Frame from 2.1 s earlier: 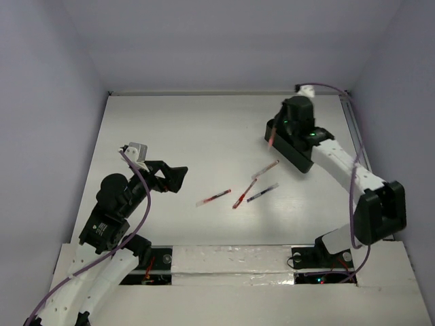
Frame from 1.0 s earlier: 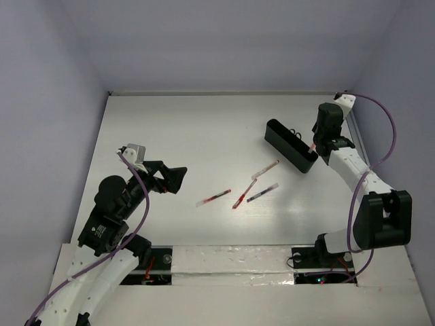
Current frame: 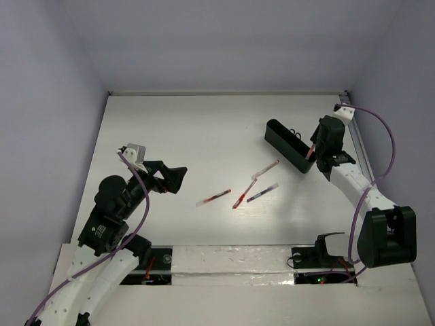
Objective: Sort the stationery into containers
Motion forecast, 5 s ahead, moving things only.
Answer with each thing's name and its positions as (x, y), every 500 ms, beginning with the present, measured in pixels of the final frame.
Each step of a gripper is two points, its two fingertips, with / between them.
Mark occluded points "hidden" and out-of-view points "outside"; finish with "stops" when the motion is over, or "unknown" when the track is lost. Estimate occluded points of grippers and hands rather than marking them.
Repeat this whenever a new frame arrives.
orange highlighter pen: (309, 154) (300, 155) hidden hidden hidden hidden hidden hidden hidden hidden (300, 155)
clear pen with orange tip: (265, 169) (265, 169) (265, 169) (265, 169) (264, 169) (262, 168) (256, 166) (255, 165) (257, 160) (273, 139) hidden
right gripper: (311, 141)/(317, 147) (309, 141)/(320, 147) (281, 153)/(293, 157) (266, 164)/(277, 167) (264, 169)/(273, 172) (260, 164)/(264, 166) (252, 158)/(257, 160) (252, 156)/(257, 156) (254, 149)/(259, 149) (272, 131)/(276, 133) (307, 145)/(310, 146)

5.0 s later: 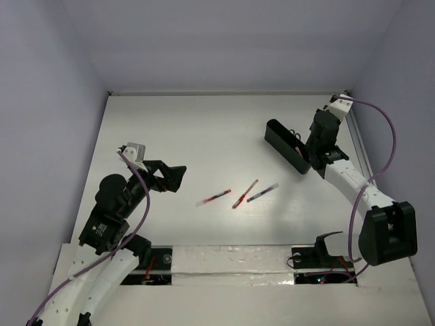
red pen with clear cap: (213, 198) (213, 198) (213, 198) (213, 198) (213, 198) (213, 198) (213, 198) (225, 181) (245, 157) (296, 130) hidden
left gripper: (167, 166)/(186, 166) (166, 166)/(186, 166) (166, 166)/(186, 166) (166, 166)/(186, 166) (164, 165)/(184, 166) (158, 163)/(180, 164) (153, 162)/(176, 162) stops
right gripper: (307, 145)/(310, 146) (304, 145)/(308, 146) (299, 145)/(302, 146) (296, 143)/(302, 145) (279, 149)/(290, 154) (243, 171)/(251, 179) (207, 192)/(213, 205) (222, 181)/(225, 186) (241, 159)/(245, 160) (293, 132)/(297, 133) (302, 134)/(306, 135)

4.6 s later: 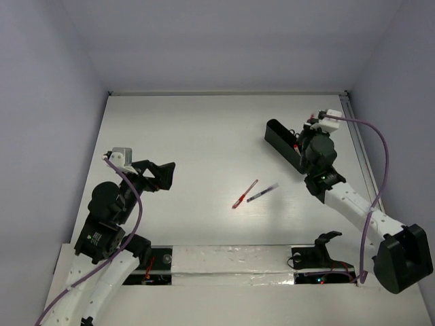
red pen with clear cap: (308, 128) hidden hidden hidden hidden hidden (302, 149) stops
red pen with red cap: (245, 194) (245, 194) (245, 194) (245, 194) (245, 194) (245, 194) (245, 194) (242, 193) (234, 192) (229, 194) (250, 178)
right gripper: (304, 130)/(308, 131) (301, 135)/(305, 136) (299, 140)/(303, 141) (296, 144)/(303, 145) (290, 148)/(300, 151) (268, 166)/(278, 169) (247, 187)/(256, 189) (239, 186)/(245, 188) (226, 183)/(232, 184) (223, 183)/(228, 182) (246, 169)/(251, 169)

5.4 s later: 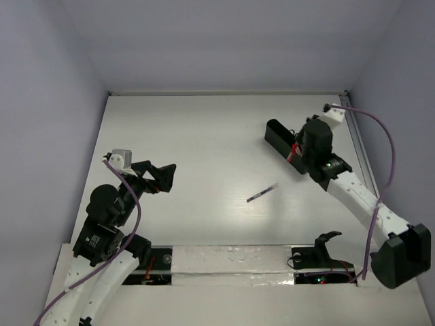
red pen with red cap: (296, 146) (309, 140) hidden hidden hidden hidden (301, 148) stops
blue pen with clear cap: (262, 192) (262, 192) (262, 192) (262, 192) (262, 192) (262, 192) (262, 192) (261, 190) (262, 189) (277, 171) (302, 146)
right gripper: (296, 140)/(300, 142) (307, 138)/(311, 140) (302, 137)/(307, 139) (296, 137)/(303, 139) (285, 148)/(293, 151) (271, 172)/(282, 174) (263, 192)/(273, 194) (261, 188)/(266, 189) (259, 185)/(263, 184) (274, 168)/(279, 168) (300, 144)/(303, 146)

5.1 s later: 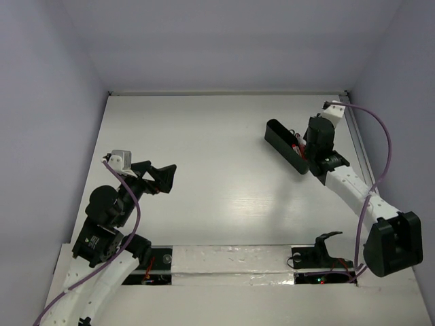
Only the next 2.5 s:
left gripper: (150, 162)/(176, 165) (150, 162)/(176, 165) (150, 162)/(176, 165) (150, 162)/(176, 165) (148, 159)/(174, 164) (135, 149)/(162, 156)
right gripper: (304, 139)/(308, 141) (302, 141)/(306, 143) (299, 141)/(305, 143) (300, 142)/(312, 145) (309, 148)/(325, 154) (326, 134)/(353, 137)

